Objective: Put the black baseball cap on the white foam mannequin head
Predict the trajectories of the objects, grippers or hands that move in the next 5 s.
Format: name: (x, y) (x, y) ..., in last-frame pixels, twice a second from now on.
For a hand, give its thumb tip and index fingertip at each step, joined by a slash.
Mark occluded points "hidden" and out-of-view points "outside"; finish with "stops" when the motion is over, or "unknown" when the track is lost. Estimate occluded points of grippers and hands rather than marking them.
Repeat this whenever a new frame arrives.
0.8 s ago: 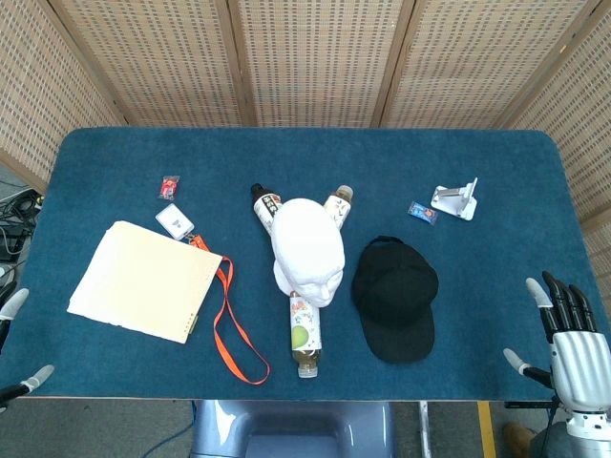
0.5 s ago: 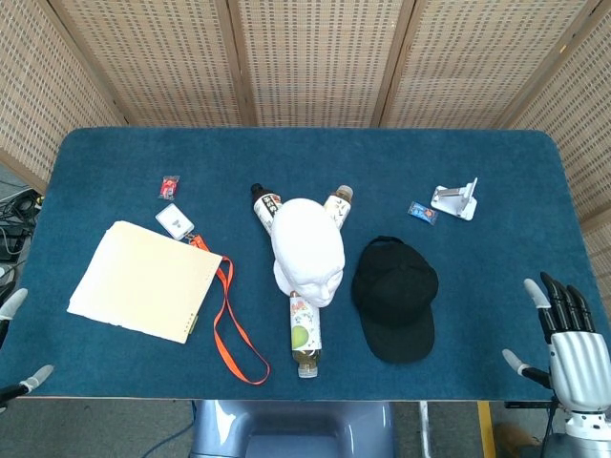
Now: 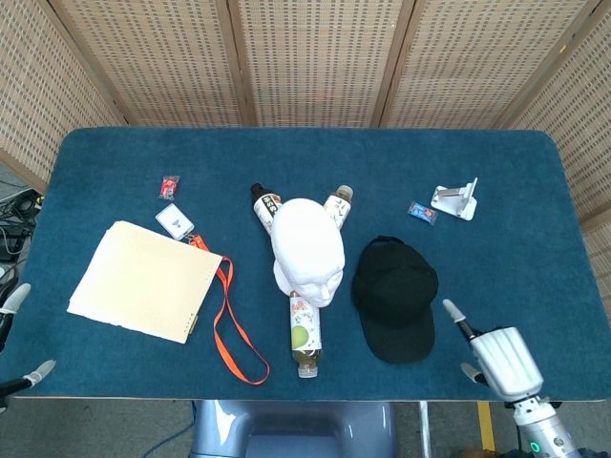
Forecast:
black baseball cap: (395, 299) (395, 299) (395, 299) (395, 299) (394, 291) (395, 278) (404, 256) (418, 219) (421, 171) (364, 176) (311, 188)
right robot hand: (463, 365)/(445, 302) (414, 369)/(387, 325) (392, 356)/(374, 332) (386, 348)/(376, 333) (386, 336)/(378, 322) (392, 321)/(387, 307) (412, 297)/(411, 282) (437, 256)/(441, 239) (444, 211)/(446, 193) (394, 218)/(390, 201) (340, 219)/(335, 202)

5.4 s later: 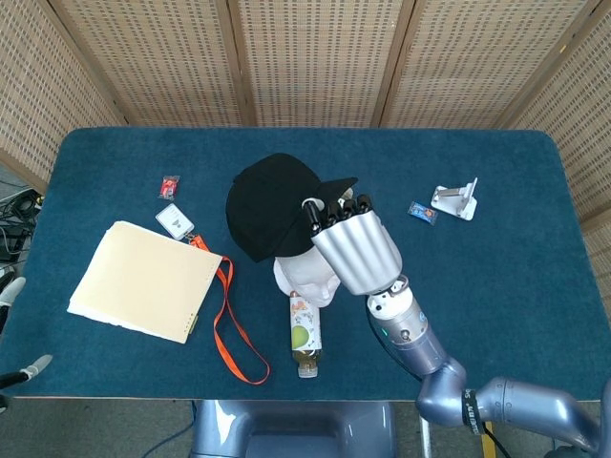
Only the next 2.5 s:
black baseball cap: (283, 205) (305, 229) (318, 246) stops
right robot hand: (318, 219)/(313, 200) (332, 250)/(328, 235) (352, 268)/(351, 252) (347, 277)/(345, 262) (357, 289)/(340, 256) (428, 302)/(411, 257)

